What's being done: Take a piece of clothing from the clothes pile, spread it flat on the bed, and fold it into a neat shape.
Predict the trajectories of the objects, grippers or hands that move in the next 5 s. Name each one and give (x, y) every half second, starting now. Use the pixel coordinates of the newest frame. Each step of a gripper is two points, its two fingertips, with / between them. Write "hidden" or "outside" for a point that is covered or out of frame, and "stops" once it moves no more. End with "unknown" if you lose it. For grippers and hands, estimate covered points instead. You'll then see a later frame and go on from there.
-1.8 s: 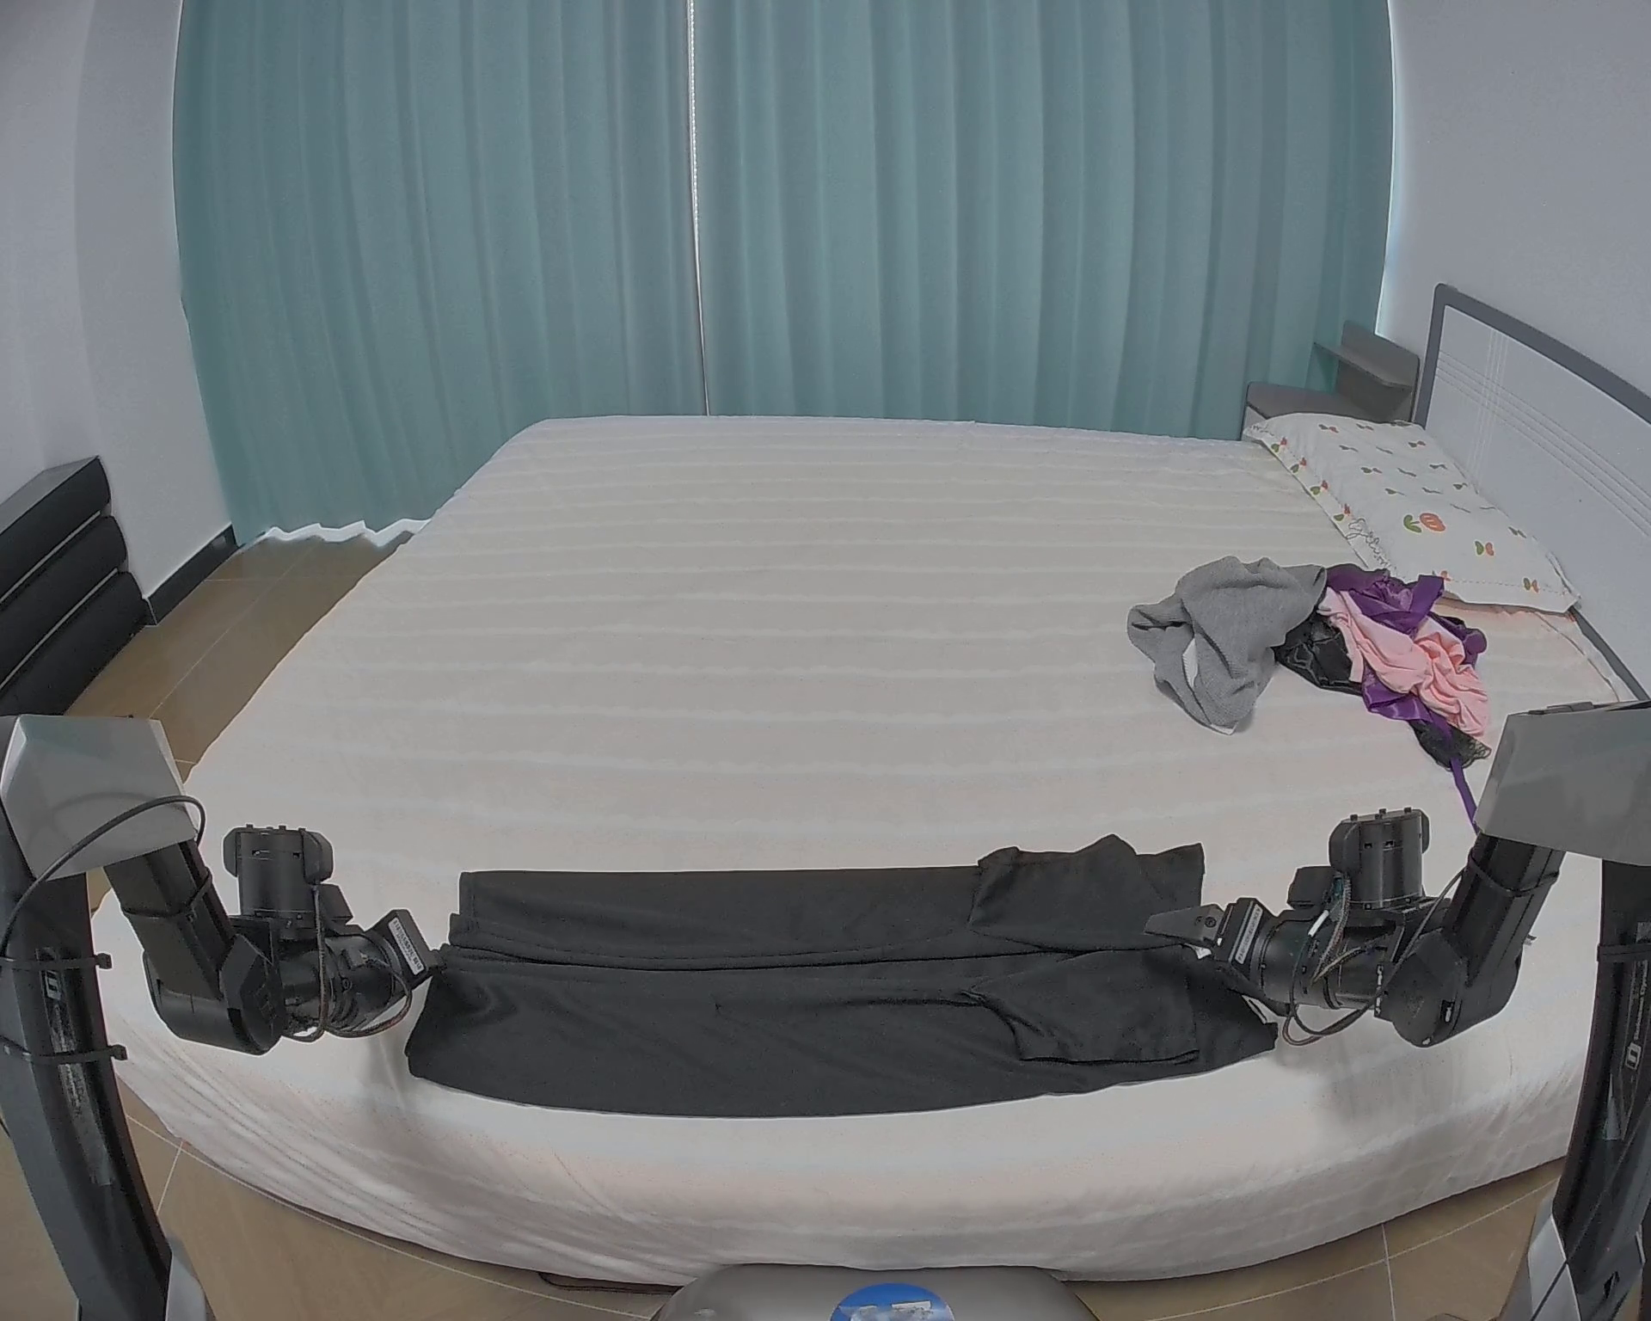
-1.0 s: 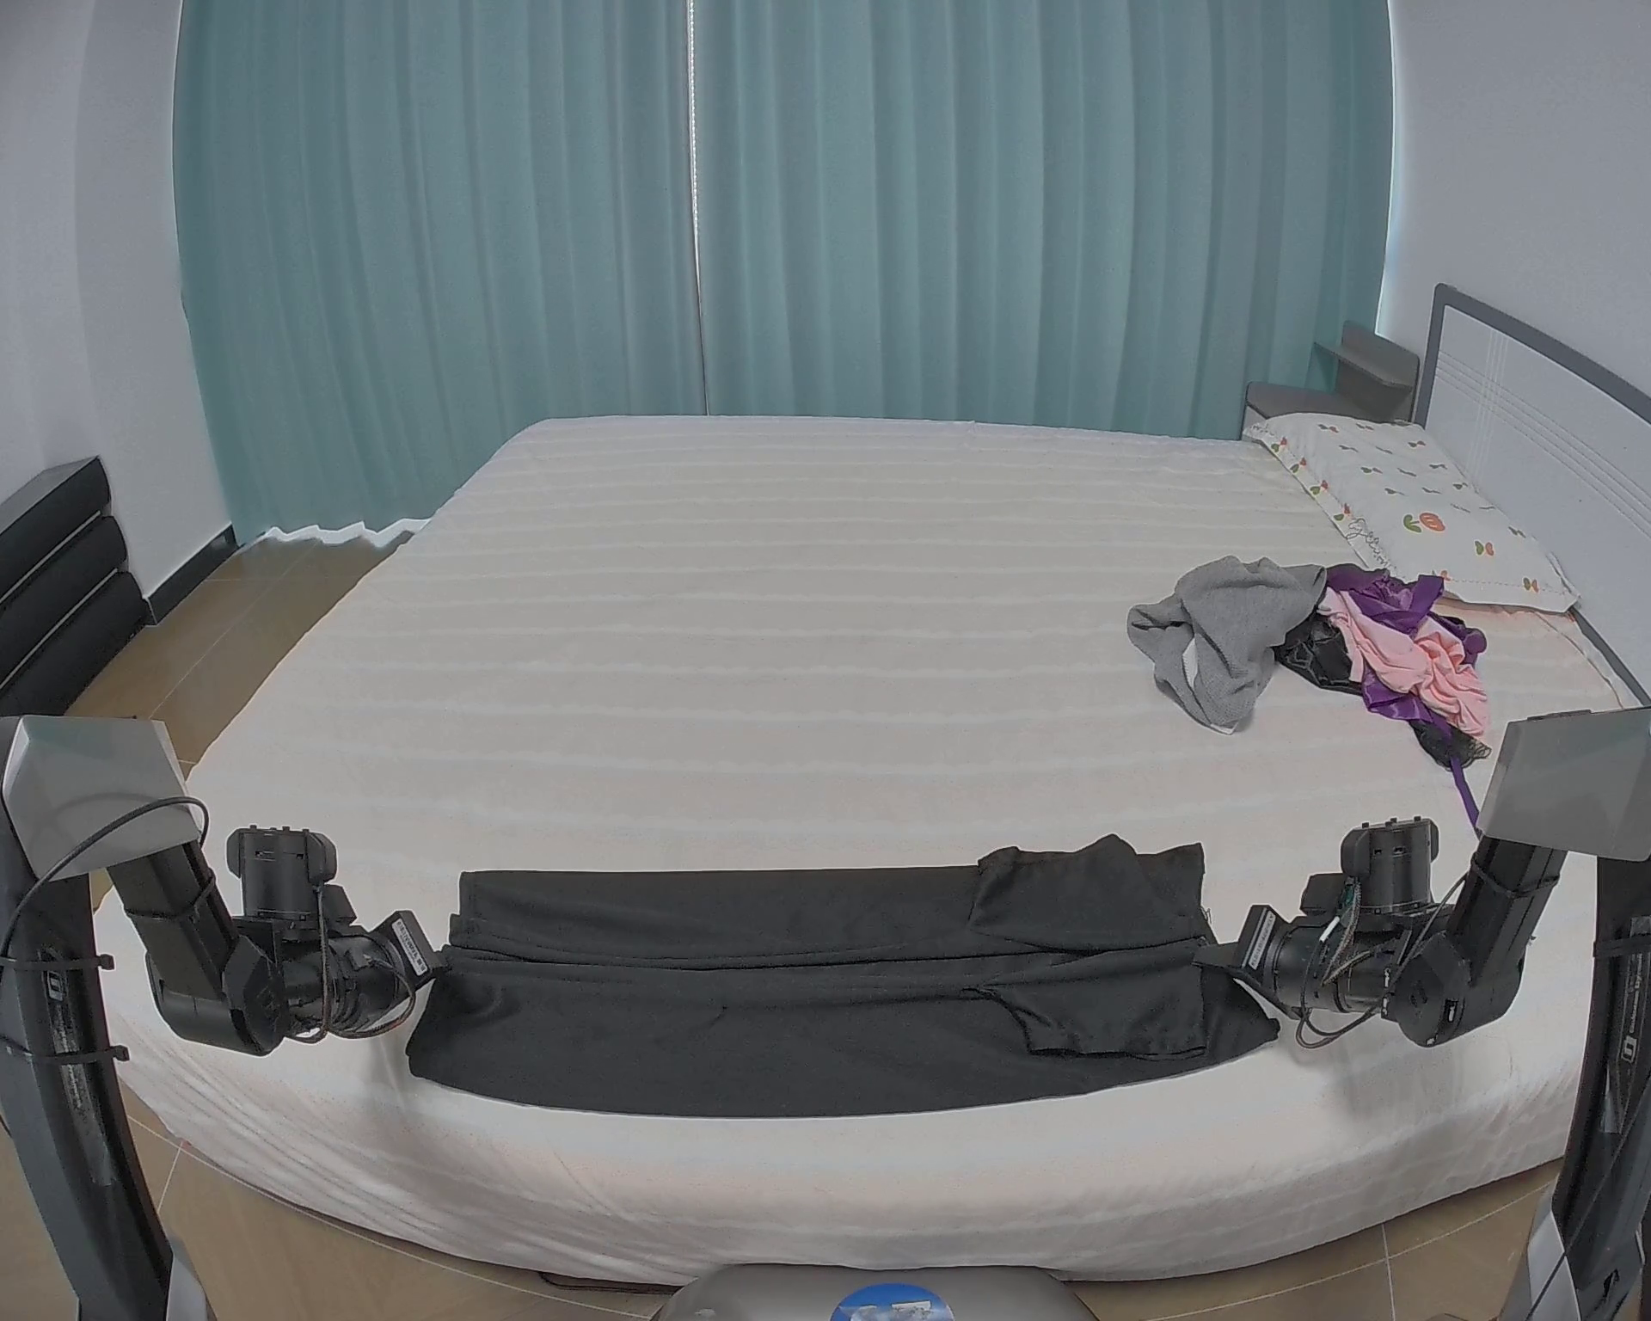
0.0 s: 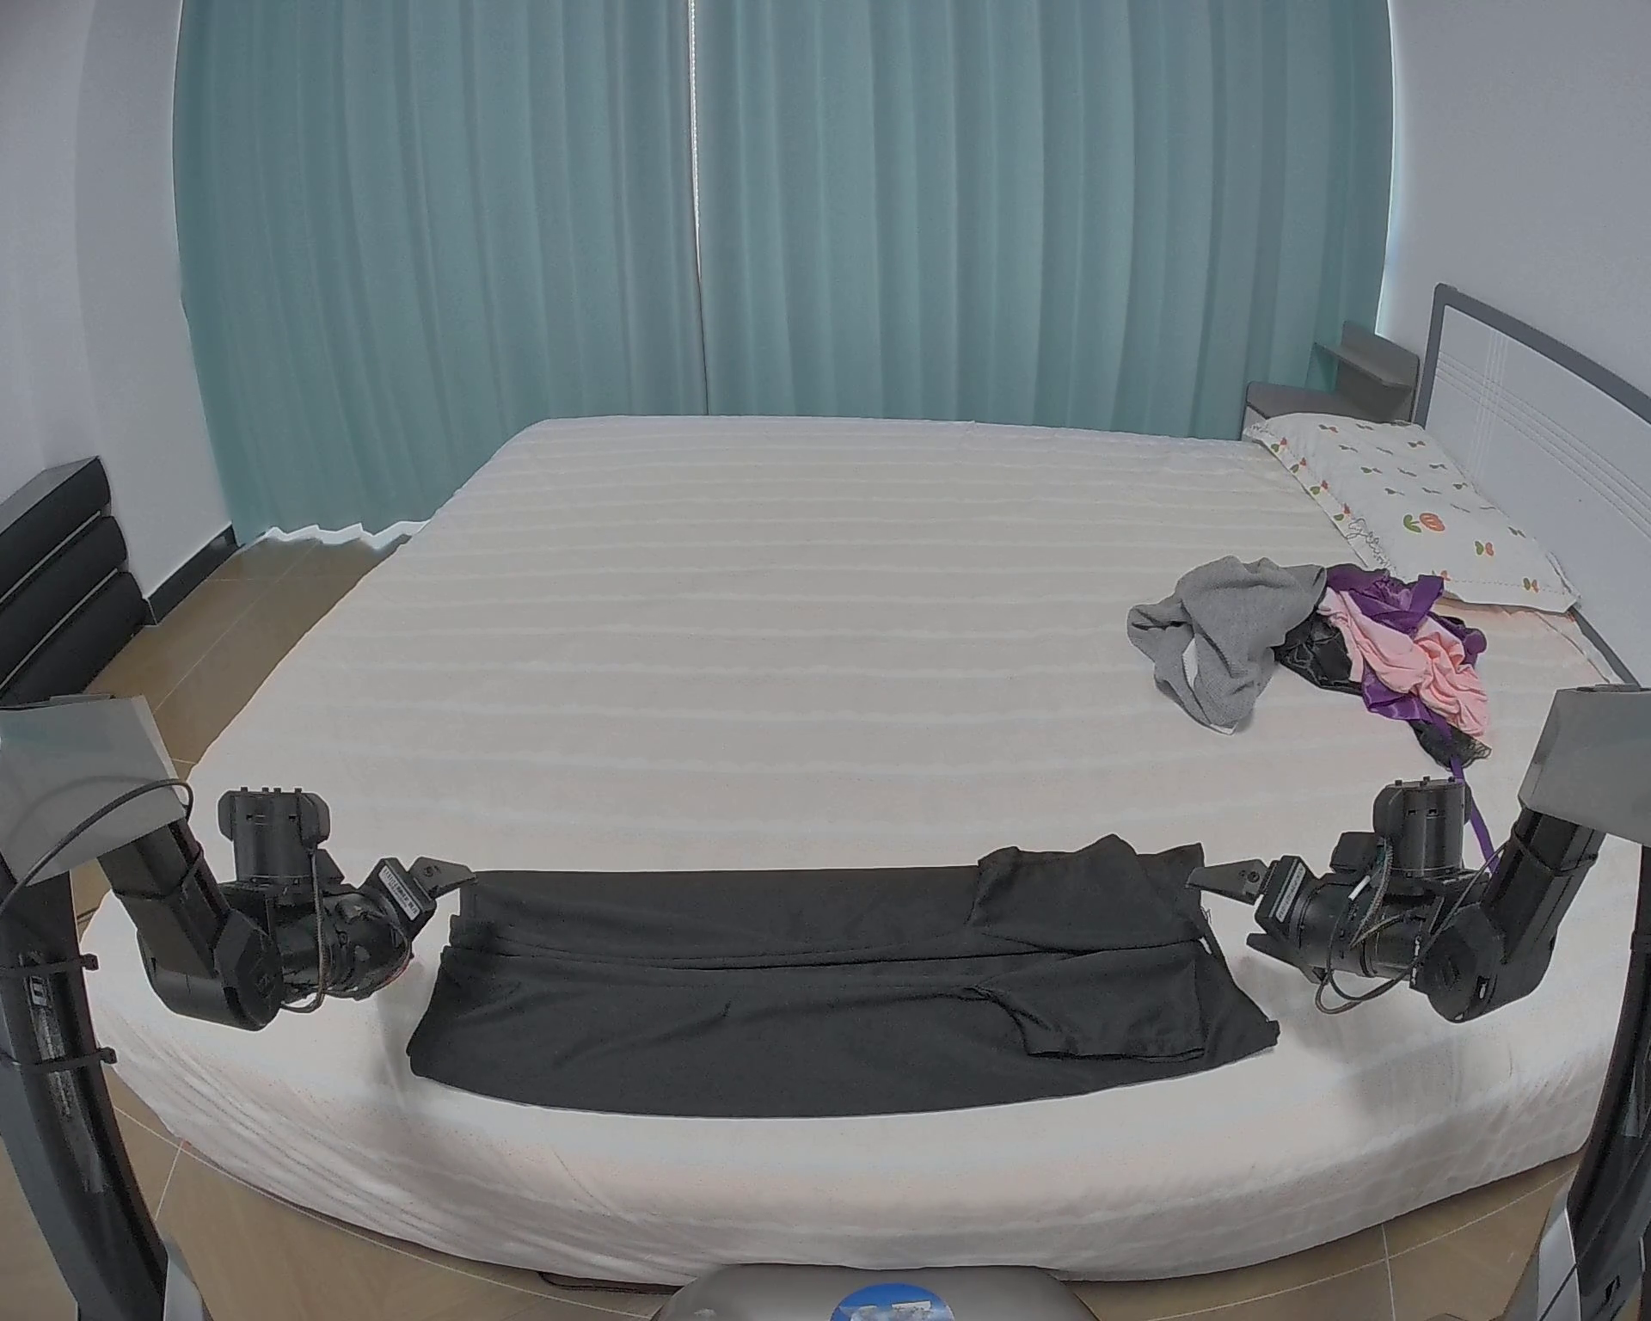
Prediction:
robot's left gripper: (413, 954)/(473, 881) (436, 943)/(501, 873) (462, 916)/(466, 913) (452, 908)/(456, 905) (451, 903)/(455, 899) (446, 843)/(449, 838) (438, 880)/(441, 876) (435, 928)/(439, 924) (430, 943)/(434, 940) (431, 965)/(435, 961) (399, 959)/(465, 894)
robot's right gripper: (1195, 884)/(1252, 943) (1208, 857)/(1264, 921) (1170, 861)/(1236, 927) (1139, 881)/(1210, 943) (1174, 903)/(1178, 907) (1178, 816)/(1182, 820) (1189, 886)/(1193, 890) (1188, 924)/(1192, 927) (1192, 923)/(1197, 927) (1189, 951)/(1197, 955) (1187, 870)/(1258, 924)

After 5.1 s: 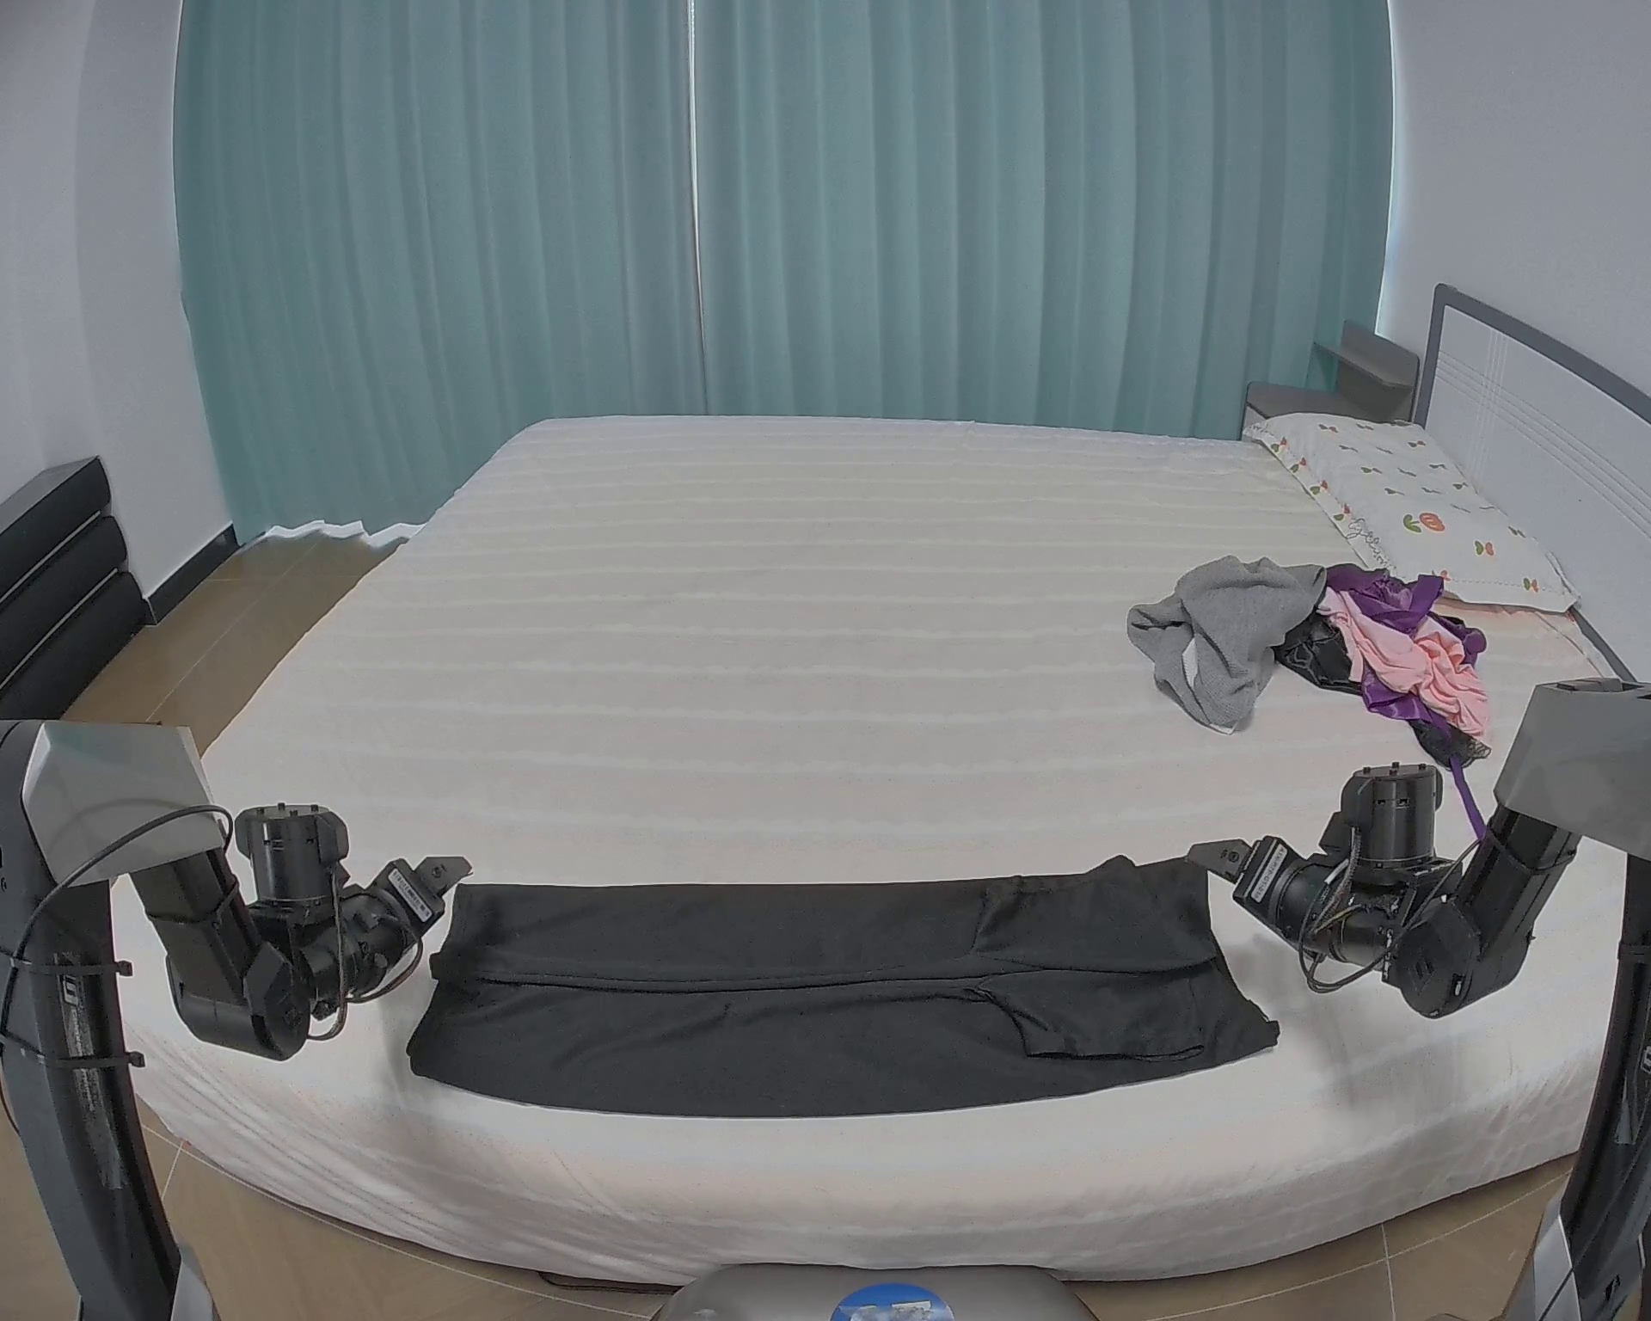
robot's left gripper: (401, 936)/(466, 870) (427, 908)/(490, 843) (458, 884)/(462, 881) (452, 880)/(455, 876) (420, 892)/(478, 821) (434, 932)/(504, 877) (440, 954)/(517, 912) (436, 966)/(519, 933) (458, 975)/(520, 952) (483, 965)/(490, 963) (483, 959)/(490, 956)

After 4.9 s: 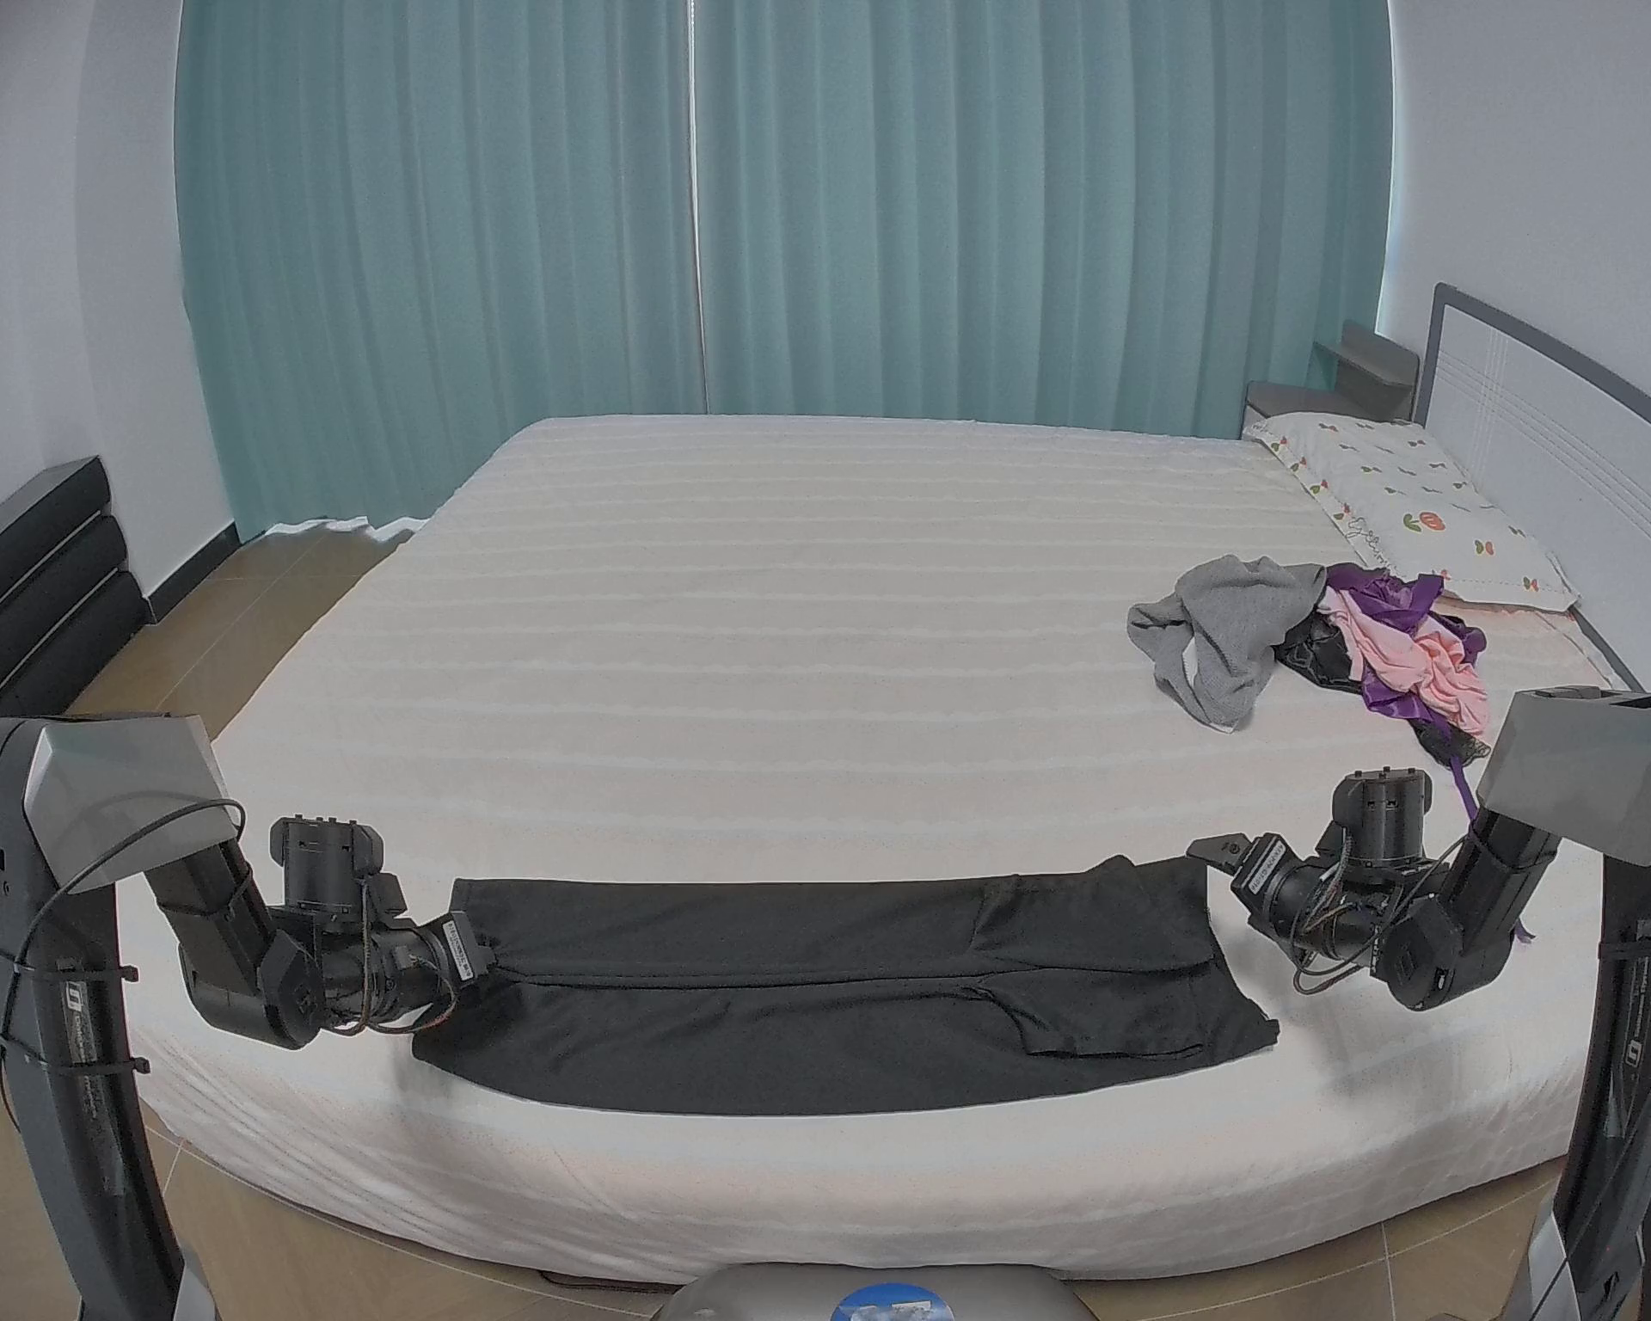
black garment: (841, 988) (833, 965) (825, 942) (767, 940) (708, 938) (648, 938) (628, 949) (625, 952) (624, 952) (668, 954) (769, 957)
robot's left gripper: (482, 962)/(489, 959) (491, 932)/(497, 928) (509, 899)/(515, 895) (546, 874)/(553, 870) (612, 840)/(620, 836) (680, 827)/(689, 823) (690, 867)/(770, 831) (649, 900)/(761, 848) (581, 953)/(670, 876) (547, 988)/(614, 895) (540, 987)/(606, 893)
robot's right gripper: (1193, 856)/(1252, 923) (1192, 856)/(1251, 923) (1194, 854)/(1251, 923) (1191, 856)/(1248, 925) (1185, 865)/(1242, 934) (1182, 866)/(1239, 935) (1181, 867)/(1238, 936) (1181, 869)/(1238, 938) (1181, 871)/(1239, 940) (1172, 874)/(1232, 942) (1164, 874)/(1226, 941)

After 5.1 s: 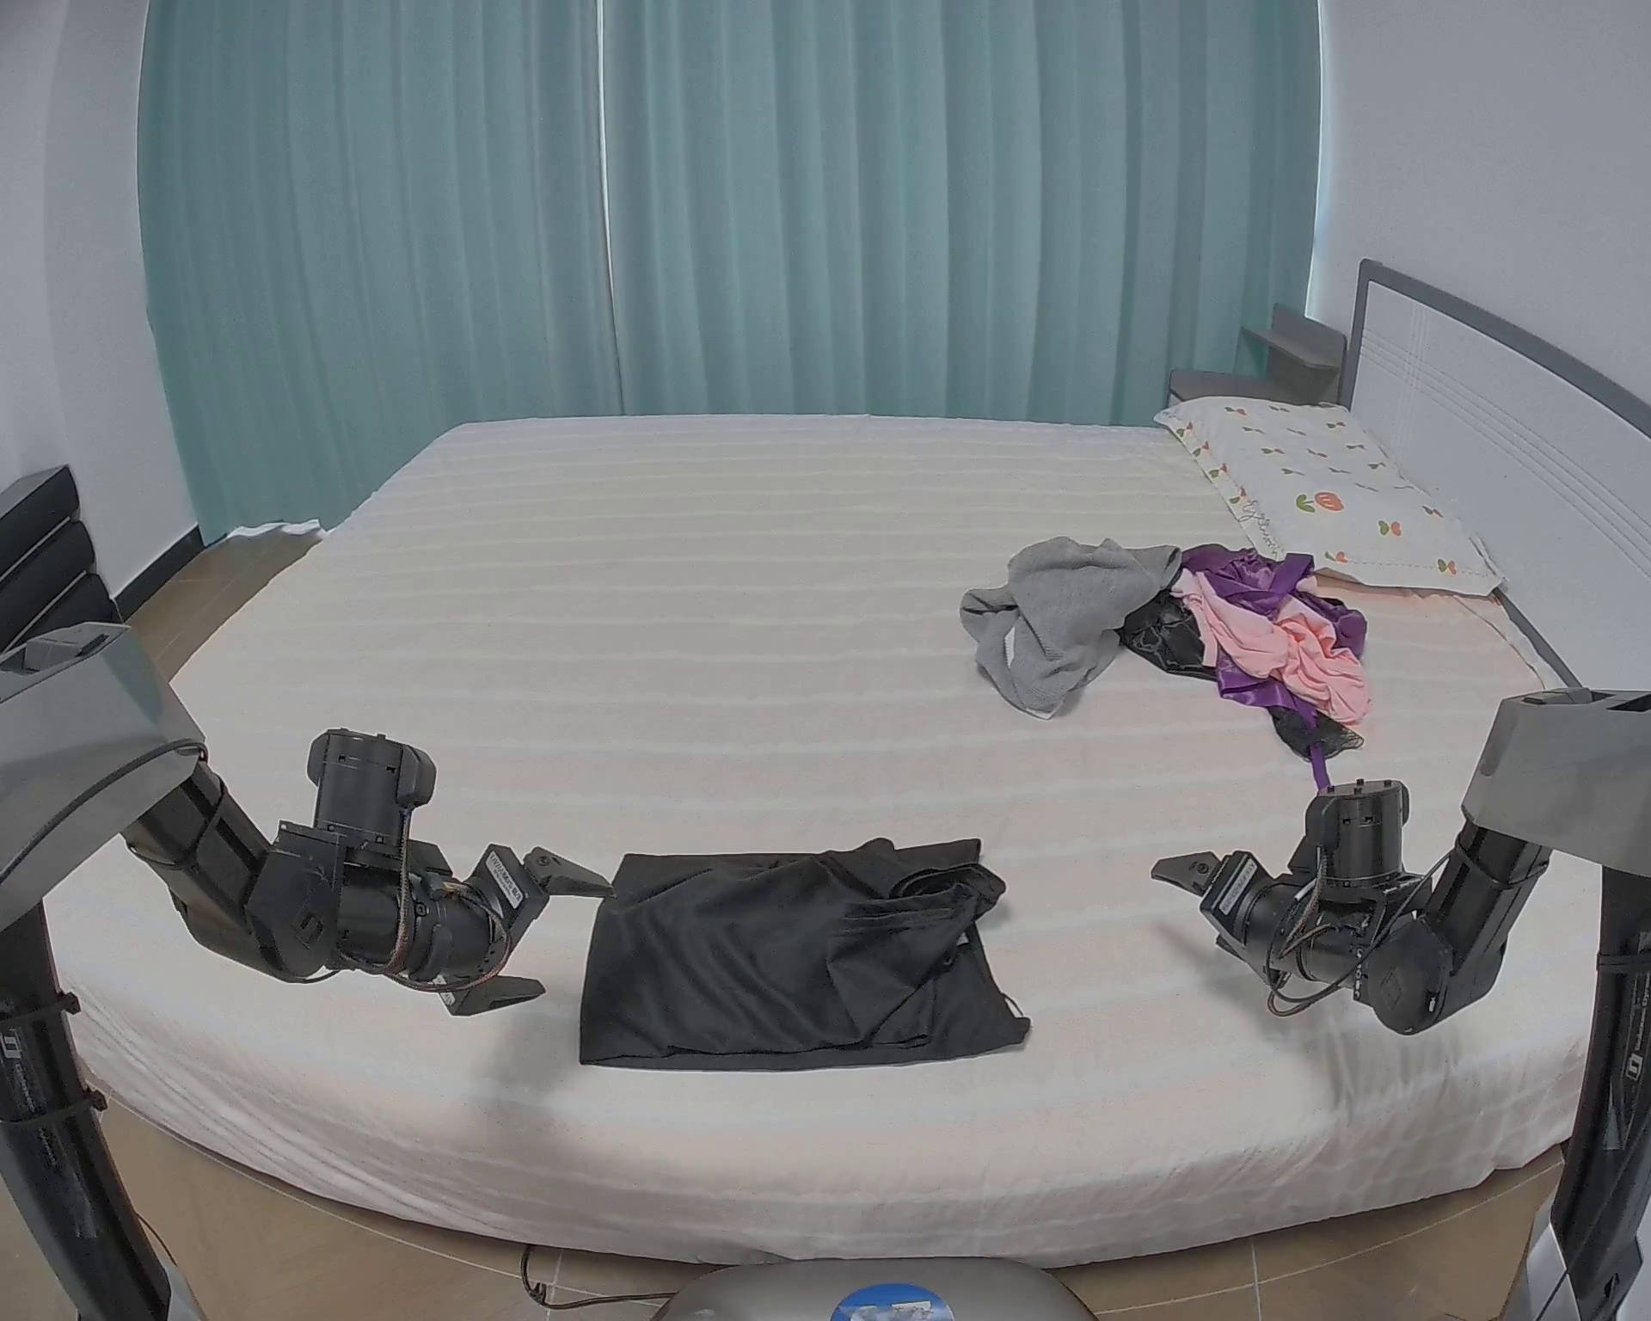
black garment: (792, 957) (918, 960) (978, 968) (978, 968) (978, 968) (980, 968) (980, 968) (980, 968) (983, 968) (983, 973) (986, 996)
robot's right gripper: (1159, 876)/(1221, 942) (1106, 898)/(1186, 949) (1039, 933)/(1149, 955) (1013, 940)/(1130, 948) (1097, 961)/(1209, 973) (1176, 968)/(1279, 988) (1150, 951)/(1242, 978) (1175, 991)/(1184, 992) (1192, 1010)/(1206, 1011) (1140, 935)/(1227, 960) (1011, 920)/(1106, 956)

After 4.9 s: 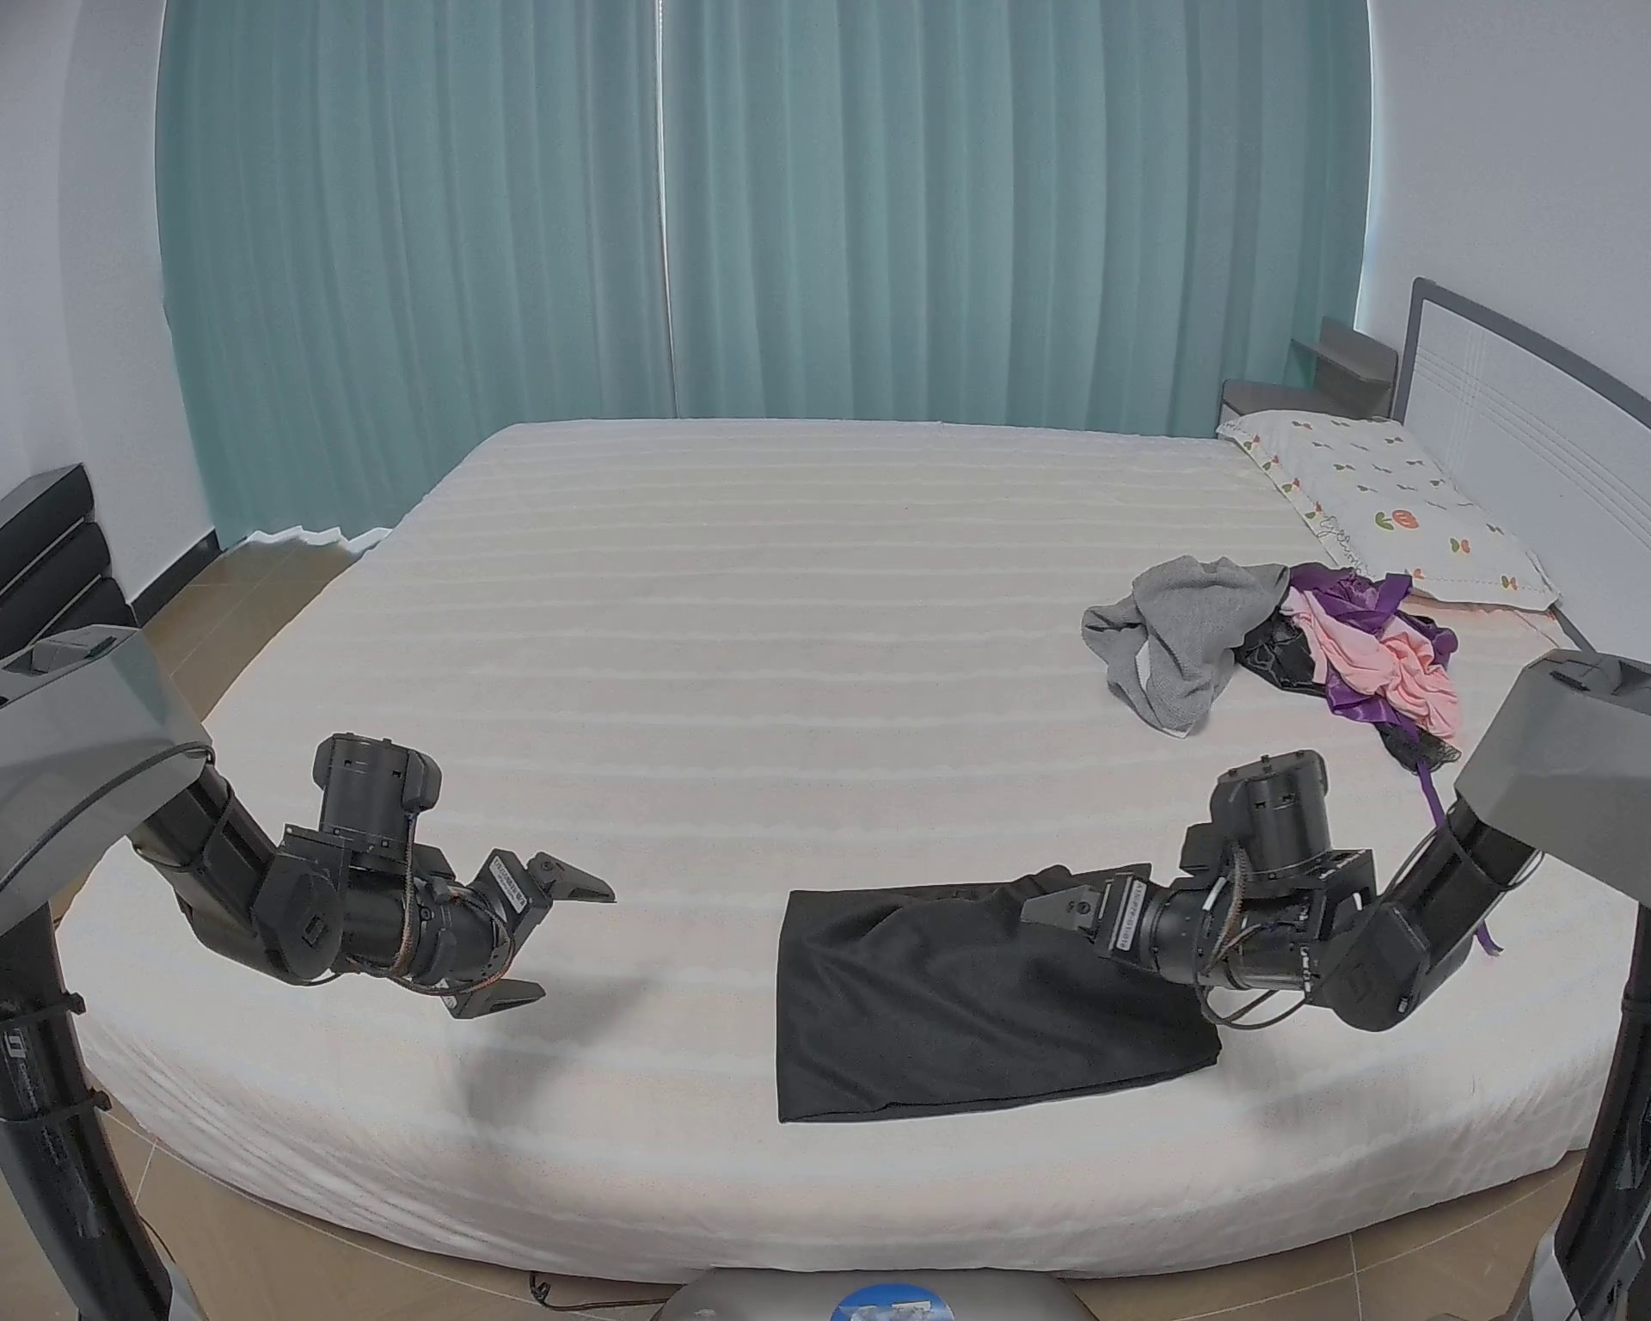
robot's right gripper: (1032, 915)/(1124, 951) (992, 929)/(1088, 962) (1074, 843)/(1158, 888) (1088, 815)/(1159, 862) (1082, 842)/(1148, 880) (1133, 868)/(1137, 870) (1160, 869)/(1164, 871) (1145, 854)/(1194, 889) (1147, 916)/(1214, 958) (1140, 1005)/(1209, 1030) (1171, 1019)/(1190, 1025)

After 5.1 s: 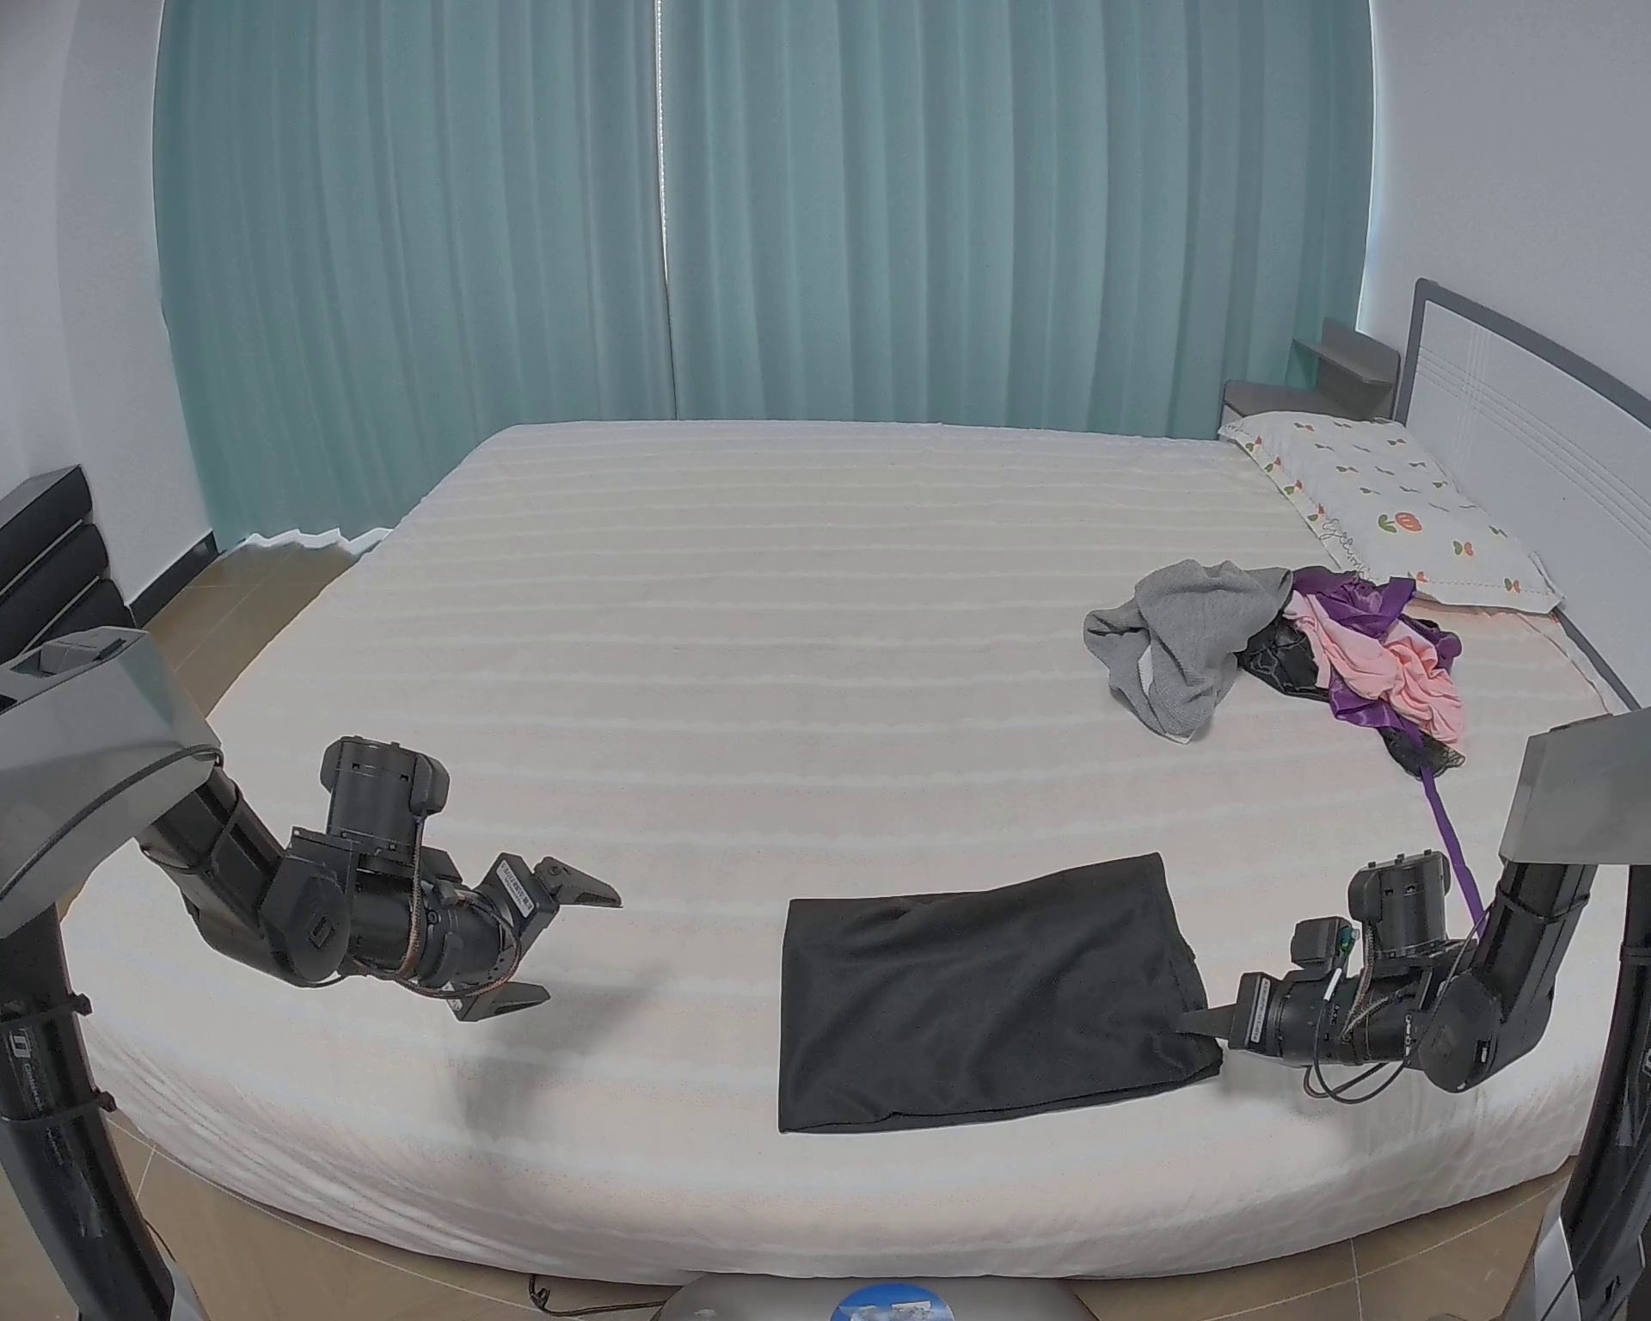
robot's right gripper: (1183, 1025)/(1188, 1027) (1216, 1041)/(1221, 1042) (1192, 1037)/(1246, 1045) (1144, 869)/(1209, 906) (1105, 852)/(1167, 892) (1166, 860)/(1169, 862) (1174, 864)/(1177, 866) (1152, 850)/(1198, 887) (1138, 818)/(1198, 870) (1056, 831)/(1125, 882) (922, 812)/(990, 872)

